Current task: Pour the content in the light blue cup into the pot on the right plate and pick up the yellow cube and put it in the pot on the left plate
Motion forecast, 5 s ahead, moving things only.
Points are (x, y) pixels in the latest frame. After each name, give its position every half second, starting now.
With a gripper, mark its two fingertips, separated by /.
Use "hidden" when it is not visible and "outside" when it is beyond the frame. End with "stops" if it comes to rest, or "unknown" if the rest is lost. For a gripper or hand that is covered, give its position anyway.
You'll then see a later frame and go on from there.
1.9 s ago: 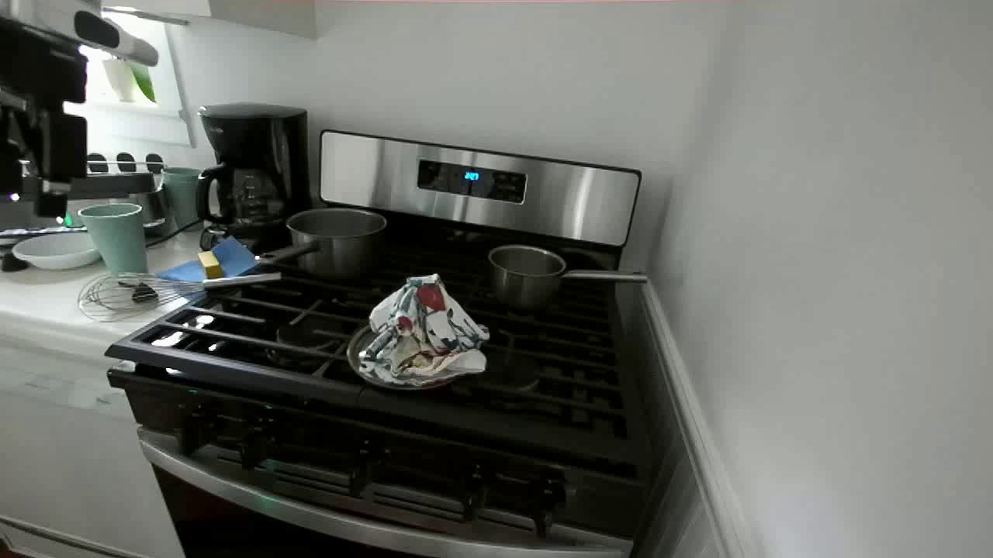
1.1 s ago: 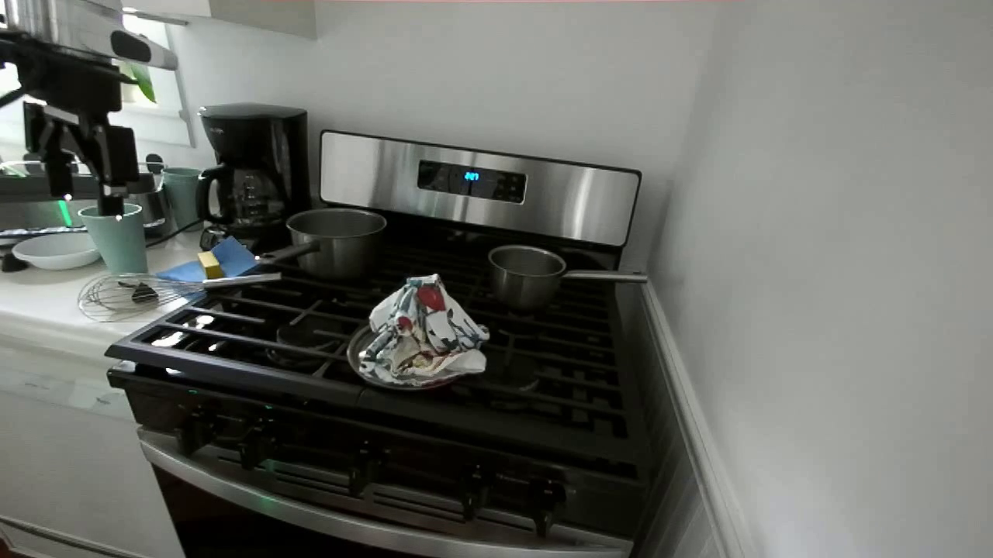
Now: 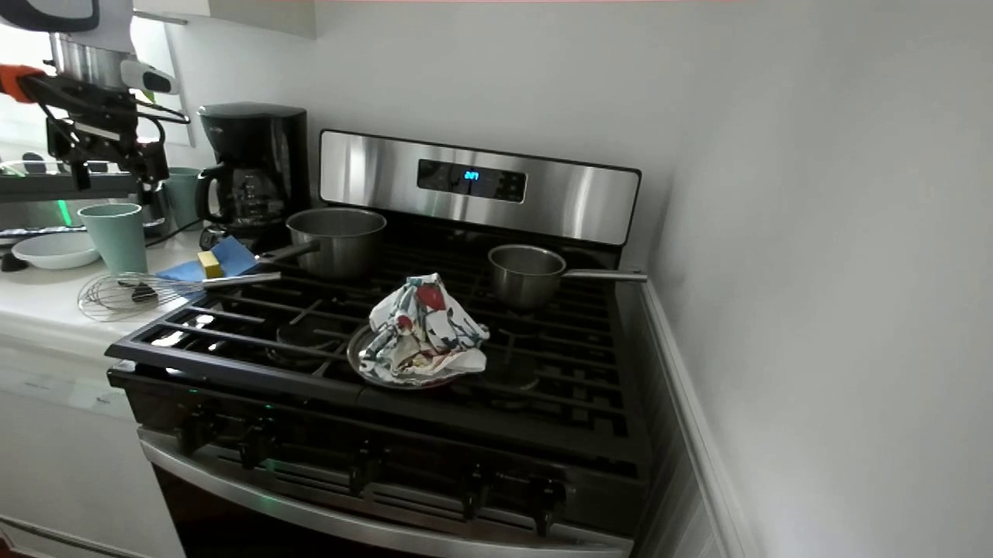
light blue cup: (116, 239) (116, 239) (116, 239) (116, 239) (116, 239) (119, 237) (128, 229) (139, 215) (151, 180) (149, 180) (211, 174)
gripper: (146, 205)/(89, 191) (157, 206)/(103, 191) (158, 220)/(105, 200) (168, 224)/(119, 205) (168, 231)/(127, 215) (159, 234)/(142, 228) (155, 231)/(153, 230) (168, 208)/(165, 207) (176, 162)/(174, 162) (175, 164)/(172, 164) (234, 163)/(232, 163)

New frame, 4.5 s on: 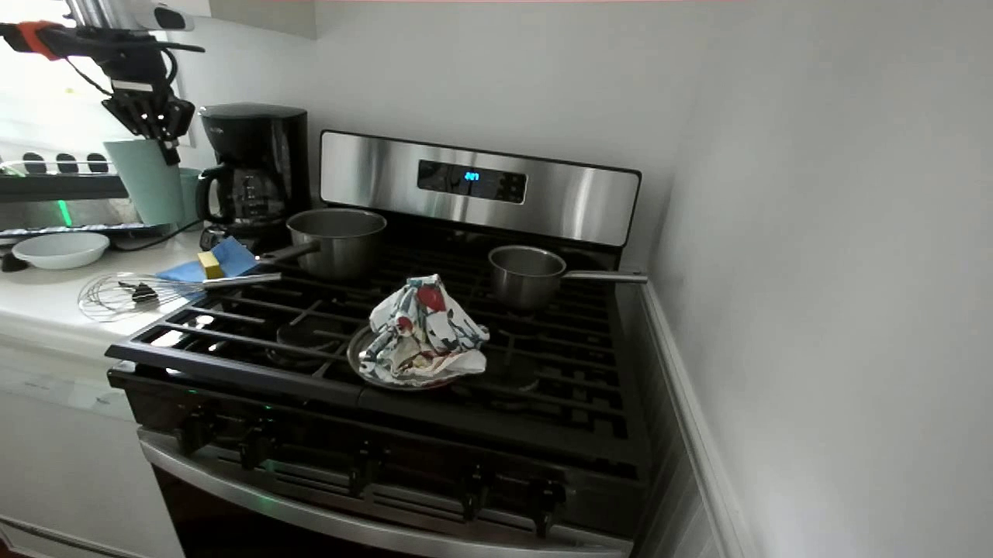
light blue cup: (149, 180) (215, 173) (281, 167) (343, 161) (350, 163) (359, 164) (367, 160) (370, 154) (372, 147) (371, 155) (358, 160)
gripper: (175, 164)/(173, 164) (240, 162)/(238, 162) (313, 143)/(312, 144) (346, 136)/(345, 138) (351, 141)/(350, 143) (356, 140)/(355, 142) (361, 134)/(360, 137) (359, 133)/(359, 136) (359, 122)/(359, 124) (363, 134)/(363, 136) (356, 138)/(355, 140)

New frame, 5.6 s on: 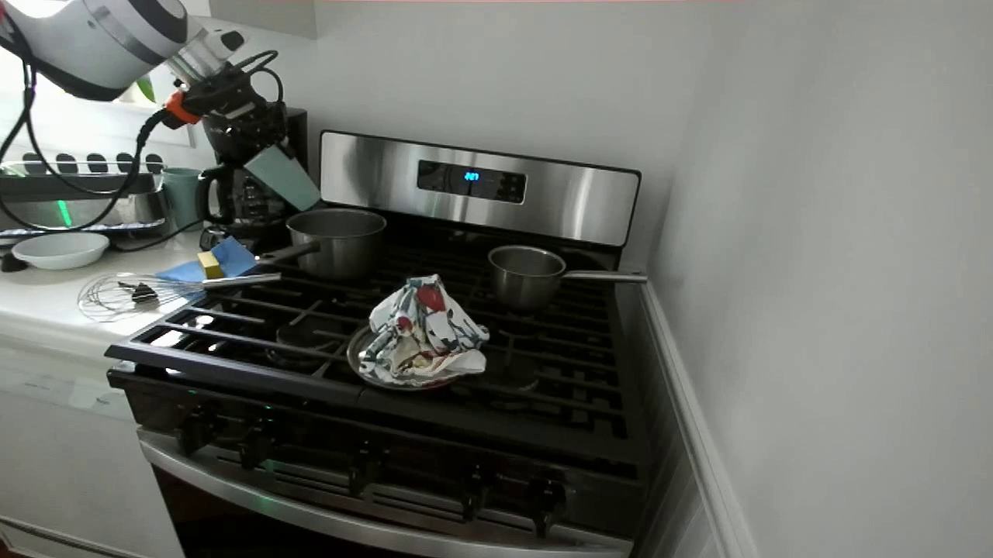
light blue cup: (282, 178) (218, 183) (212, 185) (190, 190) (149, 206) (122, 226) (117, 238) stops
gripper: (293, 157)/(291, 158) (235, 164)/(233, 165) (234, 165)/(231, 166) (207, 172)/(205, 172) (175, 189)/(172, 189) (145, 212)/(142, 212) (145, 225)/(140, 225) (164, 211)/(133, 212) (203, 193)/(151, 197) (216, 218)/(163, 224) (226, 243)/(176, 249)

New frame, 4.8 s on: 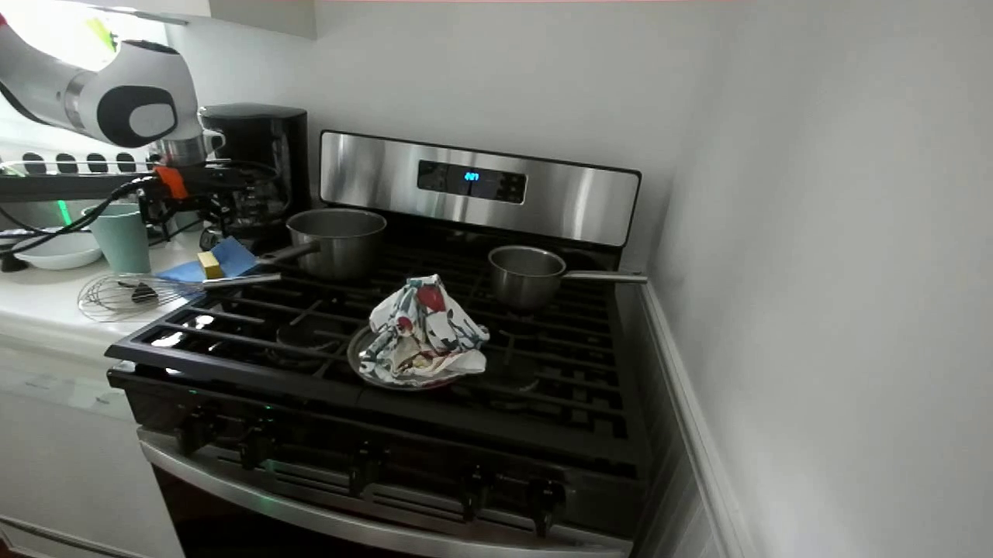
yellow cube: (209, 265) (209, 265) (209, 265) (212, 252) (222, 231) (256, 199) (299, 205) (307, 209) (321, 210) (329, 222) hidden
gripper: (222, 233)/(171, 240) (228, 256)/(178, 262) (226, 266)/(192, 270) (222, 265)/(205, 268) (231, 235)/(215, 238) (265, 197)/(249, 200) (313, 208)/(298, 211) (315, 212)/(300, 215) (330, 210)/(316, 212) (339, 228)/(325, 228) (343, 246)/(329, 245)

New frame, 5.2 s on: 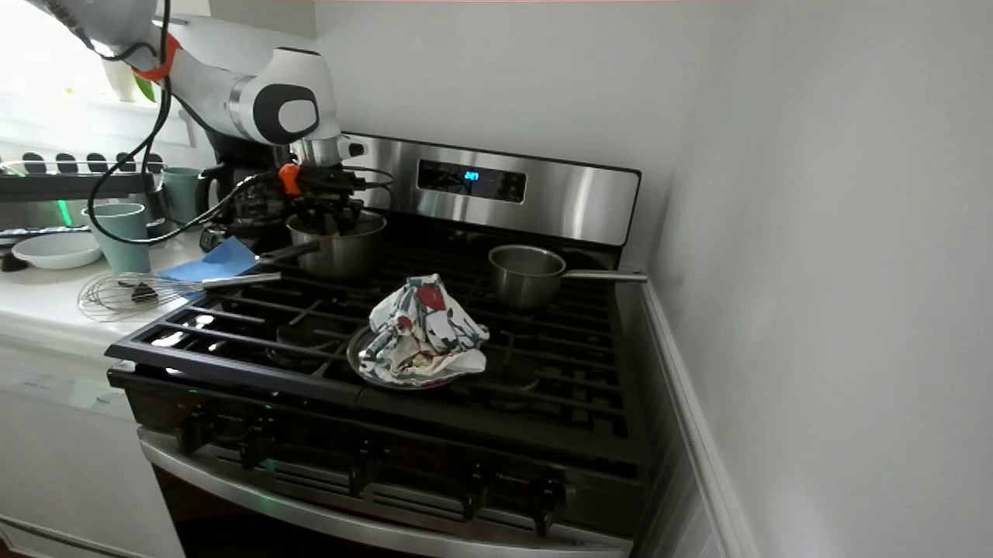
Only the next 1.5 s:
gripper: (345, 248)/(329, 248) (361, 228)/(323, 227) (353, 203)/(311, 197) (339, 178)/(302, 169)

